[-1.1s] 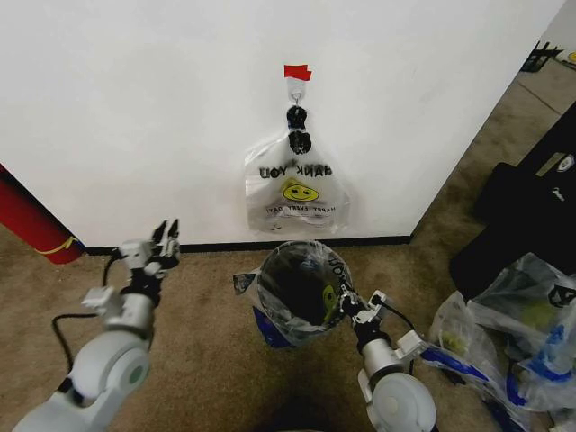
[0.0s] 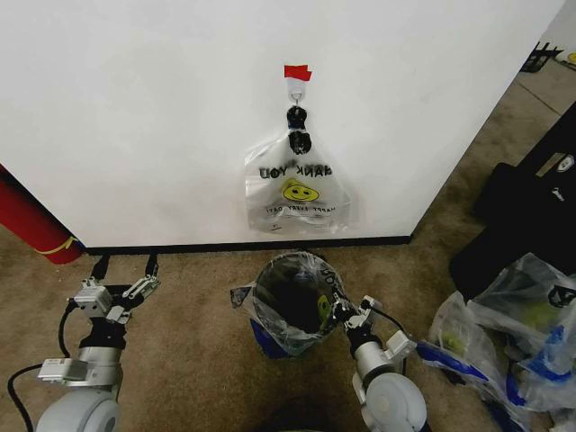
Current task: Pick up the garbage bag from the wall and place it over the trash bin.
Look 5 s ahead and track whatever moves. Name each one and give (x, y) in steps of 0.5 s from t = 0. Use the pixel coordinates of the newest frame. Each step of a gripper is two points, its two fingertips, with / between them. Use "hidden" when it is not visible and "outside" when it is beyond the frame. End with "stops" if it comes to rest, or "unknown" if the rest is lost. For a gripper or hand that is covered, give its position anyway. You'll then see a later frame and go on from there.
robot's left gripper: (108, 252)/(151, 250) (113, 256)/(155, 252) (120, 259)/(162, 254) (123, 259)/(164, 254) (129, 254)/(171, 250) (139, 248)/(181, 245) (135, 248)/(178, 245) (138, 248)/(182, 245) (139, 250)/(182, 247) (142, 253)/(184, 248) (158, 258)/(199, 254)
robot's right gripper: (335, 288)/(335, 288) (337, 292)/(332, 289) (347, 296)/(329, 288) (354, 295)/(329, 285) (388, 273)/(354, 269) (432, 271)/(385, 268) (447, 272)/(395, 270) (448, 272)/(395, 270) (453, 273)/(399, 270) (458, 271)/(402, 267) (445, 265)/(390, 266)

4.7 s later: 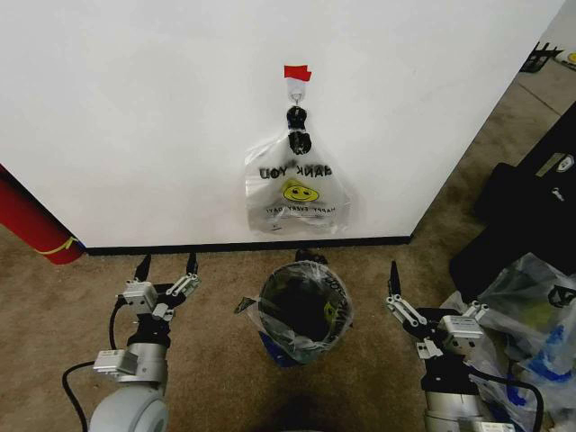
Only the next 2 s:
robot's right gripper: (452, 268)/(396, 266) (448, 266)/(402, 264) (458, 266)/(430, 264) (479, 267)/(437, 261) (485, 270)/(428, 263)

